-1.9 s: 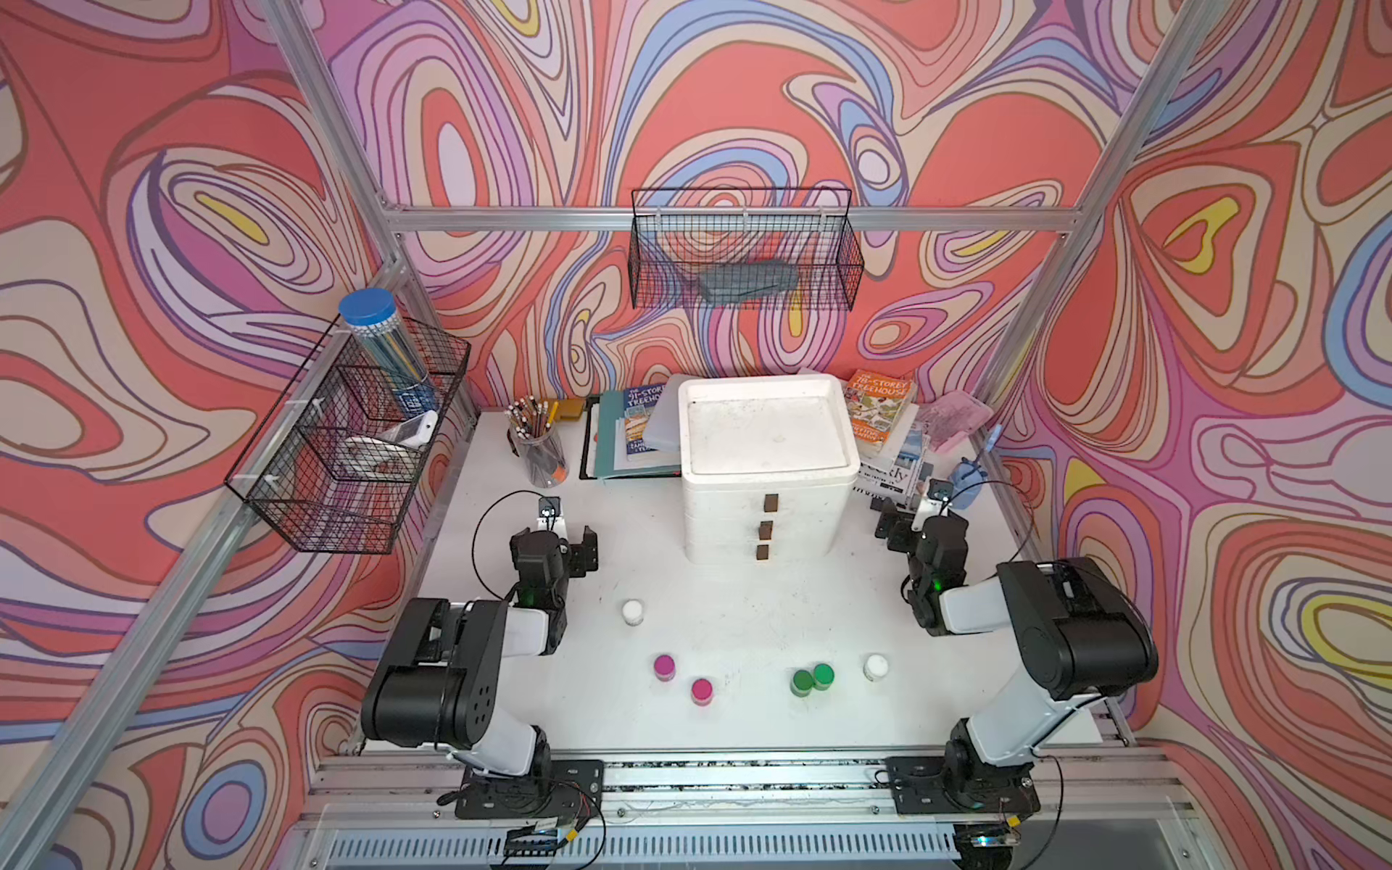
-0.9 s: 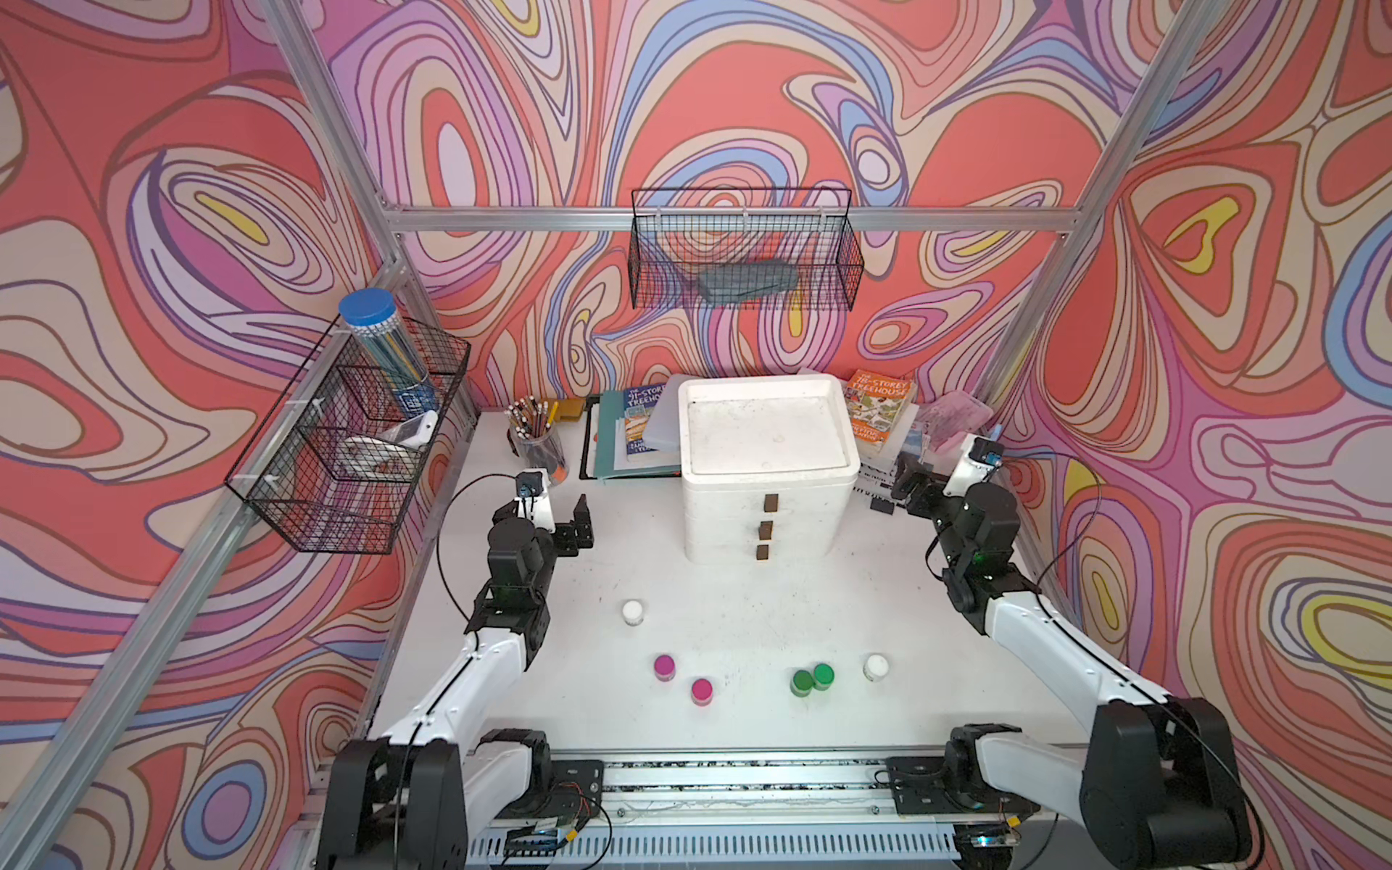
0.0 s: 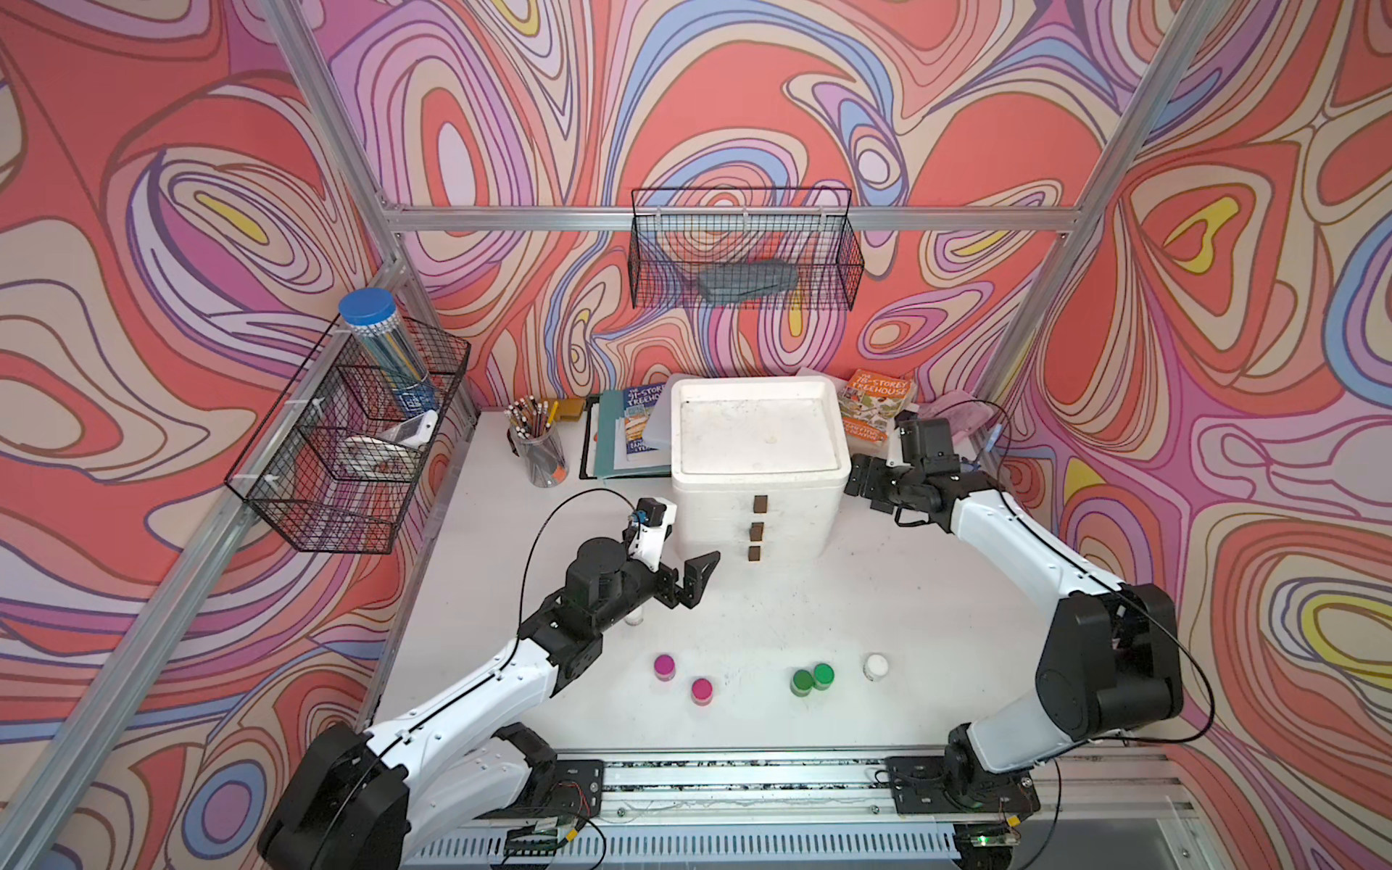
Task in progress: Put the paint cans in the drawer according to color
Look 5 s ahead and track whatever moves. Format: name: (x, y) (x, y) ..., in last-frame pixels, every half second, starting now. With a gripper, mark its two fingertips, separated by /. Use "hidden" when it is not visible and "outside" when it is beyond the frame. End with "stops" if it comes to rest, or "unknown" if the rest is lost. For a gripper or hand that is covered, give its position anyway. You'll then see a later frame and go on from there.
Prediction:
white drawer cabinet: (759, 465) (716, 472) (716, 472) (716, 472) (716, 472) (716, 472) (701, 474) (689, 476) stops
white drawer with brown handle: (759, 481) (713, 492) (713, 492) (713, 491) (713, 490) (713, 489) (698, 493) (685, 496) stops
robot's left gripper: (677, 531)/(720, 556) (688, 513)/(730, 532) (688, 522)/(725, 531) (694, 515)/(727, 524) (695, 510)/(735, 523) (677, 513)/(721, 523) (654, 523)/(699, 535) (658, 522)/(695, 534) (666, 516)/(687, 522) (679, 517)/(680, 518) (666, 522)/(676, 524)
robot's right gripper: (841, 475)/(885, 485) (802, 485)/(846, 490) (833, 470)/(882, 480) (840, 459)/(889, 467) (820, 433)/(864, 443) (808, 453)/(851, 461) (787, 456)/(832, 465) (795, 441)/(840, 453) (799, 441)/(843, 453) (783, 397)/(824, 412) (761, 414)/(801, 428)

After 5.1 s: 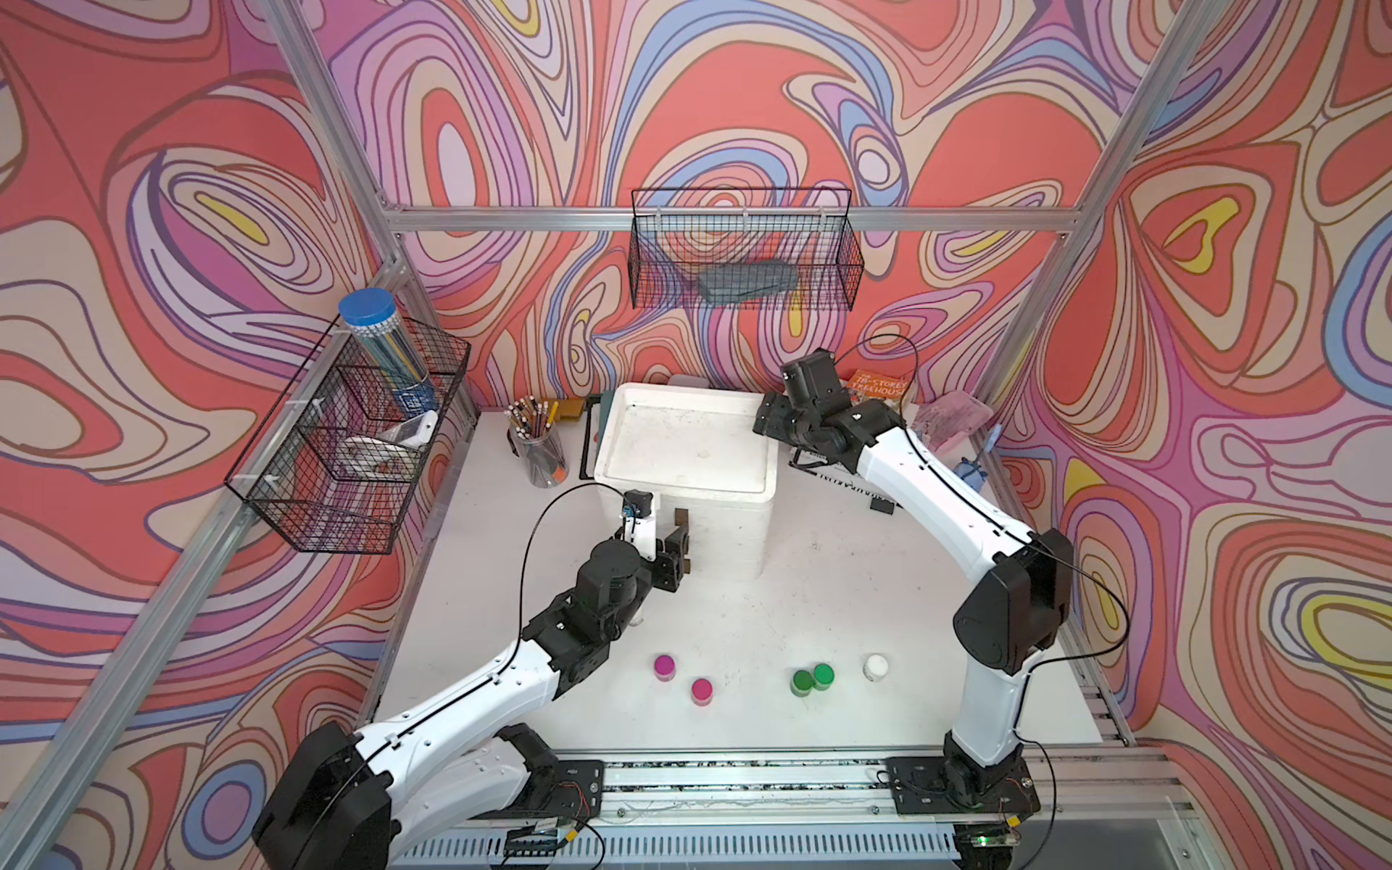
white drawer cabinet: (687, 476) (692, 472) (696, 470) (683, 471) (653, 476) (655, 480) (680, 482) (705, 484) (718, 485) (724, 485) (731, 483)
white drawer with brown handle: (685, 496) (687, 494) (694, 489) (682, 489) (651, 495) (651, 498) (674, 498) (698, 498) (710, 497) stops
robot's left gripper: (659, 520)/(688, 528) (667, 519)/(699, 527) (666, 513)/(696, 519) (619, 525)/(664, 530) (605, 538)/(649, 544) (579, 553)/(626, 554) (552, 562)/(597, 554) (638, 538)/(674, 547) (681, 515)/(716, 533) (685, 508)/(715, 520) (696, 505)/(715, 512)
robot's right gripper: (761, 413)/(801, 427) (762, 412)/(802, 426) (765, 408)/(802, 422) (738, 412)/(771, 429) (690, 427)/(726, 440) (702, 410)/(734, 415) (728, 406)/(737, 407) (791, 428)/(801, 430) (822, 436)/(832, 439) stops

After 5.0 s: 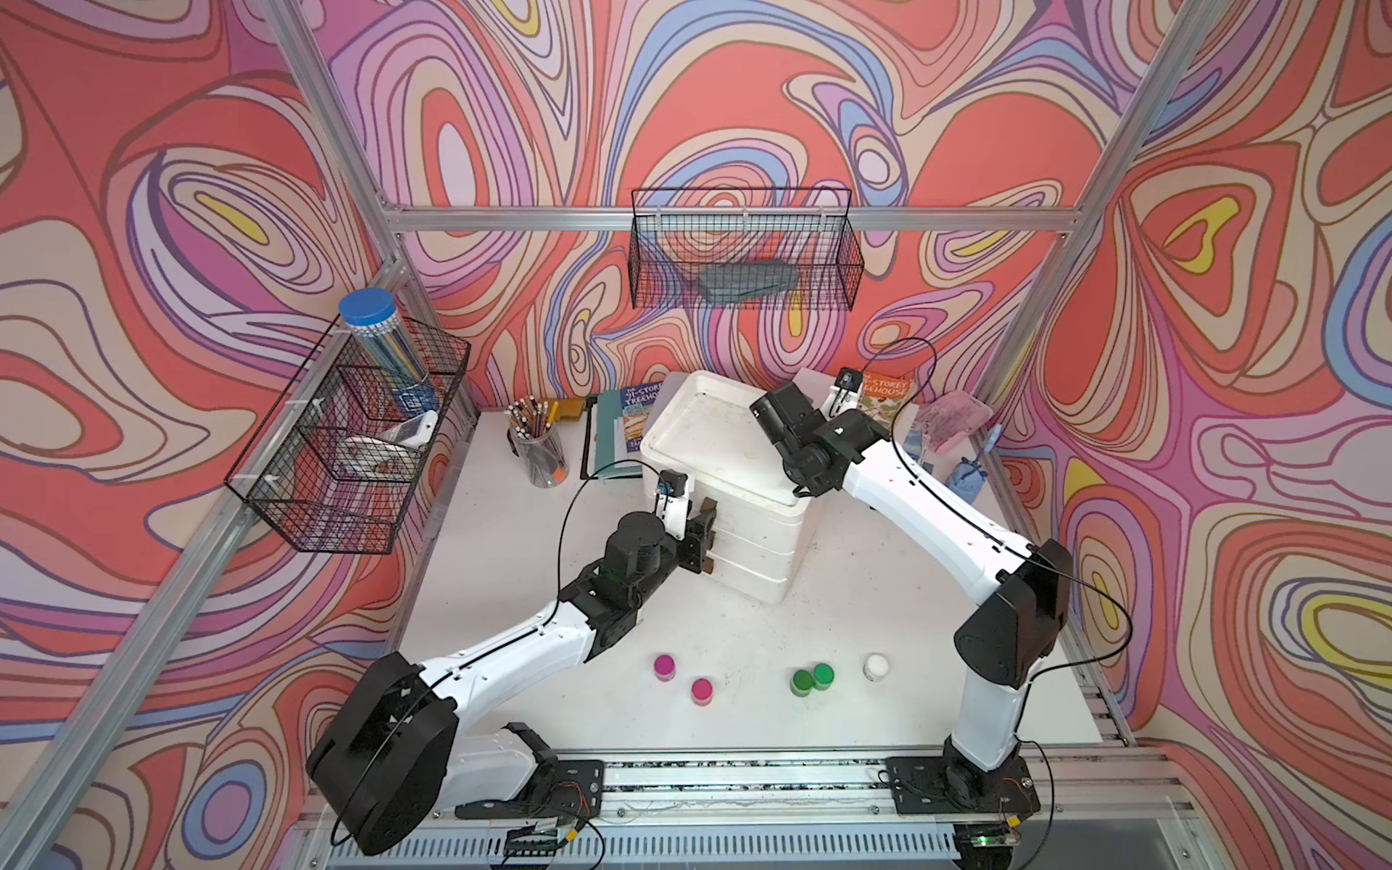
white drawer with brown handle: (718, 494) (718, 496) (724, 502) (730, 525) (733, 535) (733, 535) (727, 543) (724, 554) (724, 557) (724, 557) (718, 547)
robot's left gripper: (696, 505)/(715, 512) (704, 518)/(705, 518) (694, 544)/(694, 544) (691, 585)/(691, 585) (654, 577)/(681, 588) (605, 491)/(651, 492) (645, 491)/(682, 491) (658, 480)/(690, 479) (643, 478)/(681, 476) (566, 549)/(608, 528) (560, 601)/(598, 575)
robot's right gripper: (833, 436)/(842, 439) (830, 428)/(840, 431) (836, 407)/(846, 410) (892, 397)/(893, 398) (822, 375)/(860, 382) (710, 502)/(727, 474) (699, 575)/(711, 550) (689, 614)/(699, 591) (704, 555)/(731, 523) (704, 519)/(725, 489) (705, 496)/(721, 471)

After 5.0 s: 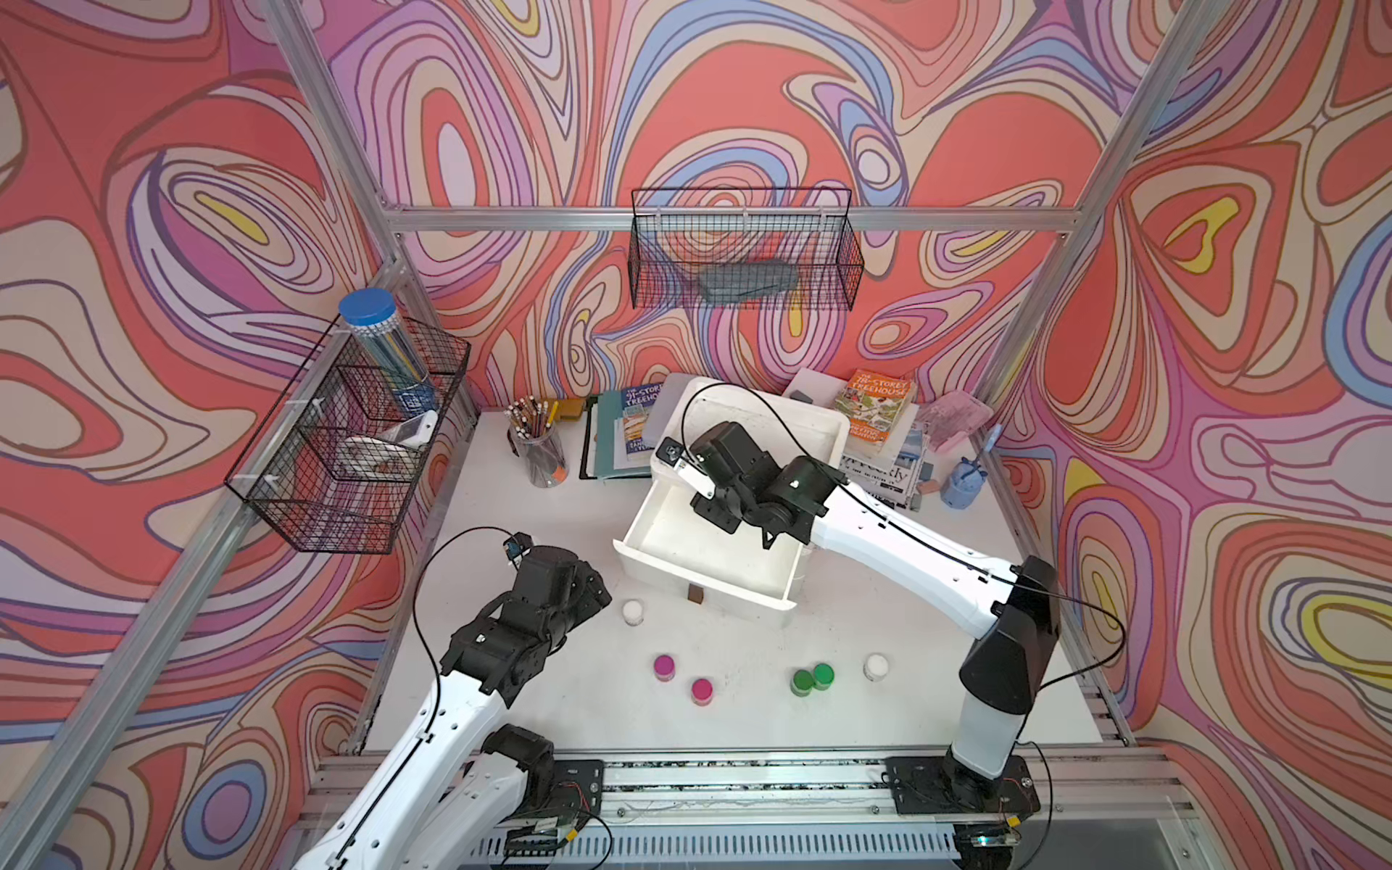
robot's left gripper: (560, 603)/(598, 578) (585, 630)/(625, 611) (605, 618)/(644, 611) (615, 607)/(647, 606) (613, 612)/(639, 611) (605, 610)/(620, 608) (544, 569)/(563, 566) (641, 509)/(657, 518) (696, 522)/(706, 534) (703, 531)/(711, 544) (699, 520)/(715, 548)
robot's right gripper: (704, 496)/(721, 470) (696, 497)/(736, 452) (762, 489)/(817, 462) (788, 469)/(847, 449) (791, 465)/(849, 447) (788, 463)/(845, 445) (778, 462)/(833, 444) (783, 469)/(836, 452) (805, 473)/(859, 459) (816, 475)/(871, 462) (830, 487)/(886, 475)

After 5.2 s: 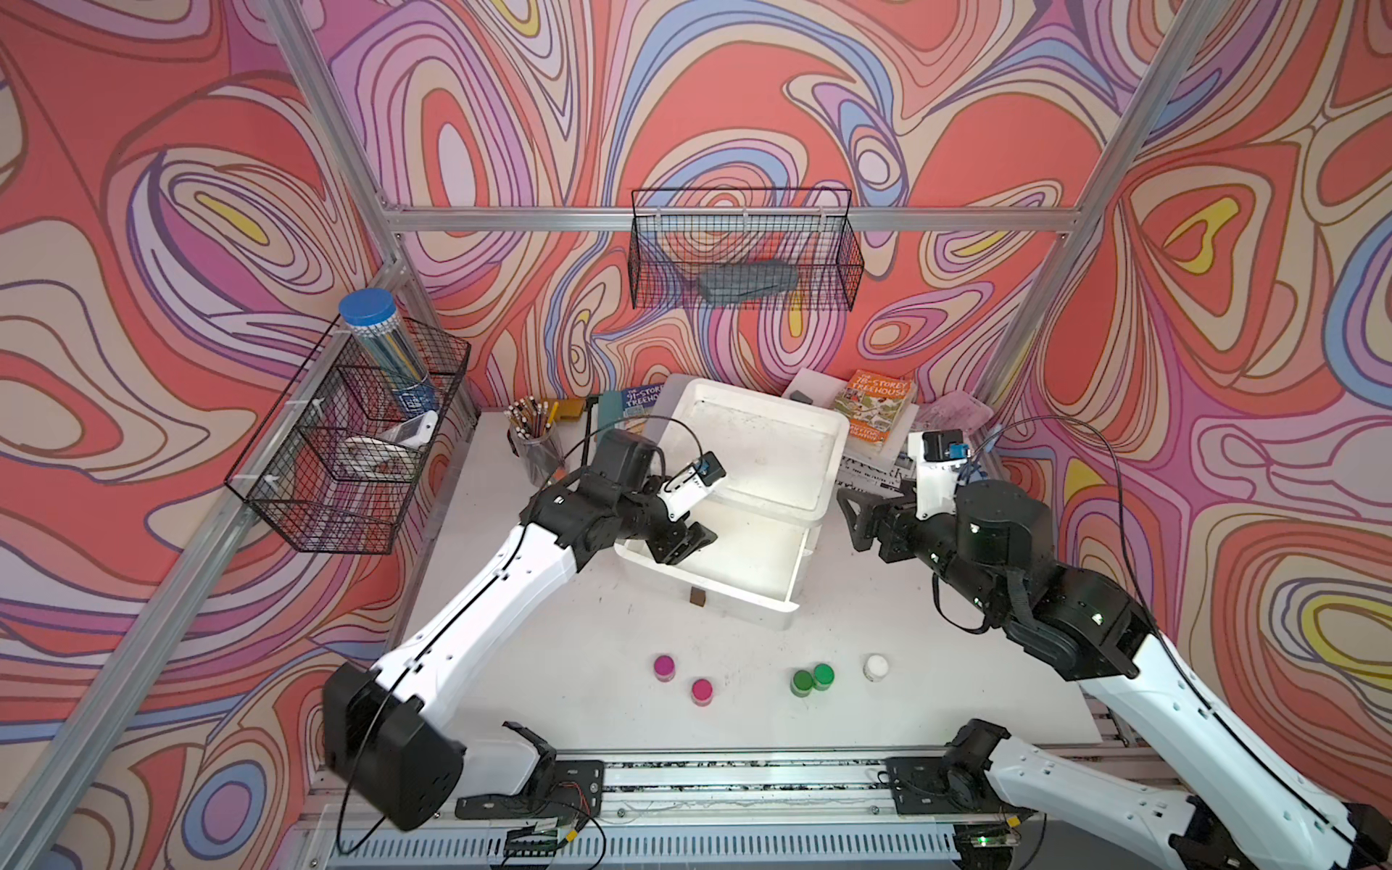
white paint can: (874, 666) (874, 666) hidden hidden hidden hidden hidden hidden (742, 555) stops
robot's left gripper: (697, 507)/(715, 538) (581, 484)/(631, 487) (562, 535)/(604, 513) (556, 536)/(599, 514) (558, 539)/(602, 518) (548, 549)/(591, 526) (528, 562)/(572, 537) (544, 556)/(586, 547) (666, 605)/(690, 628) (694, 608)/(717, 631) (688, 591)/(715, 610)
robot's right gripper: (843, 494)/(900, 486) (870, 636)/(919, 656) (856, 662)/(891, 680) (865, 661)/(884, 669) (876, 524)/(898, 530) (742, 523)/(759, 511) (737, 565)/(750, 550) (715, 560)/(745, 526) (728, 488)/(759, 467) (716, 506)/(742, 490) (718, 505)/(739, 493)

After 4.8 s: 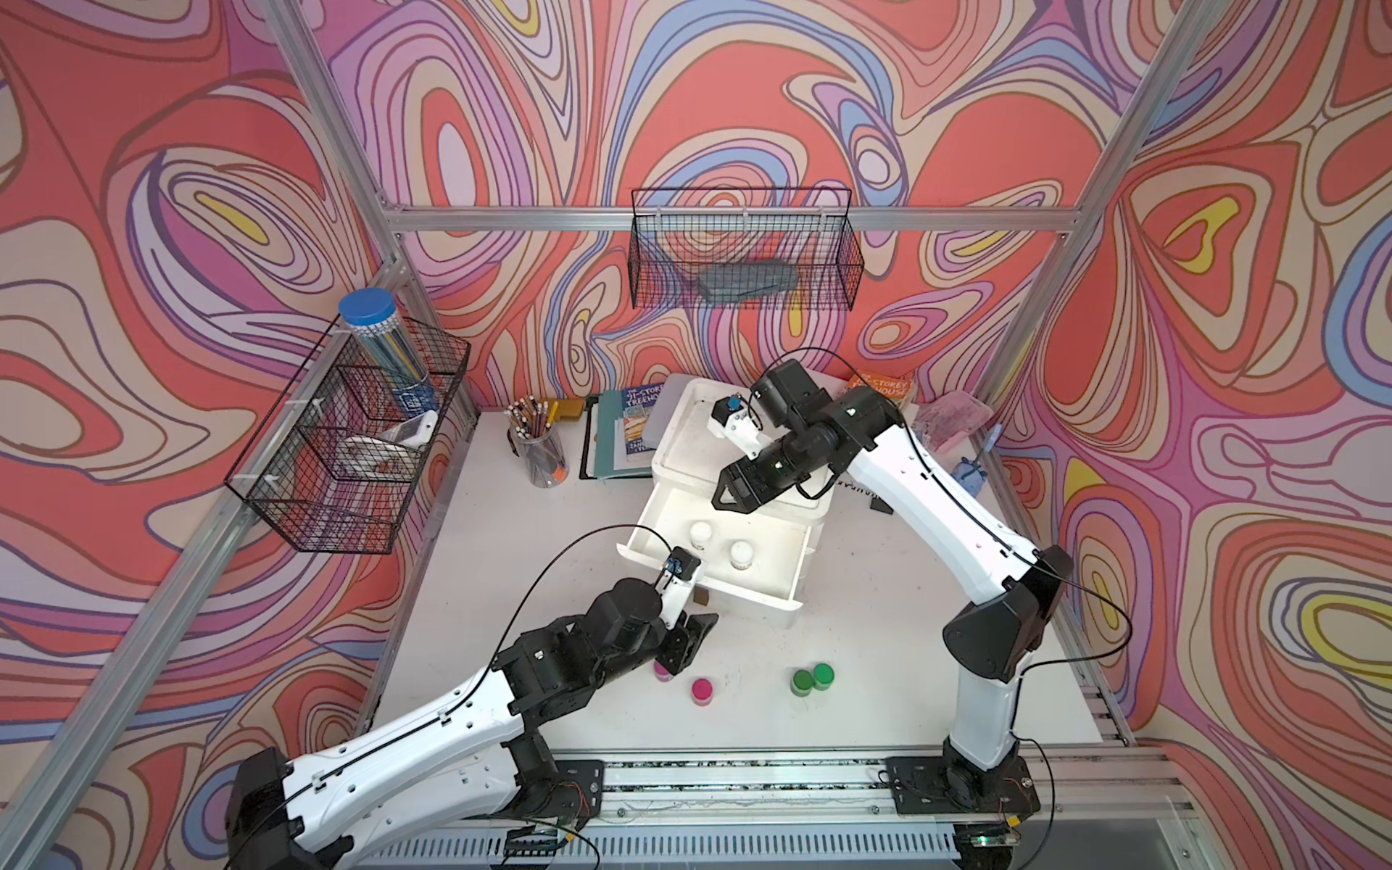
white drawer with brown handle: (722, 548) (720, 539) (730, 538) (740, 537) (744, 535) (753, 531) (744, 535) (740, 511) (739, 509) stops
white paint can: (700, 533) (703, 520) (710, 520) (718, 520) (724, 520) (733, 515) (724, 520) hidden hidden hidden hidden
white paint can: (742, 555) (737, 544) (748, 542) (759, 540) (766, 537) (774, 533) (766, 537) hidden hidden hidden hidden
robot's left gripper: (690, 596)/(716, 617) (688, 581)/(717, 597) (714, 588)/(740, 603) (711, 576)/(738, 592) (733, 588)/(763, 607) (747, 583)/(779, 602) (736, 587)/(770, 601) (768, 531)/(804, 538) (740, 553)/(771, 564) (732, 534)/(766, 547) (735, 526)/(773, 543)
robot's right gripper: (716, 506)/(739, 493) (720, 504)/(740, 493) (723, 495)/(747, 486) (816, 419)/(862, 419) (835, 420)/(854, 423) (849, 419)/(858, 422) (851, 427)/(861, 432) (841, 440)/(851, 445) stops

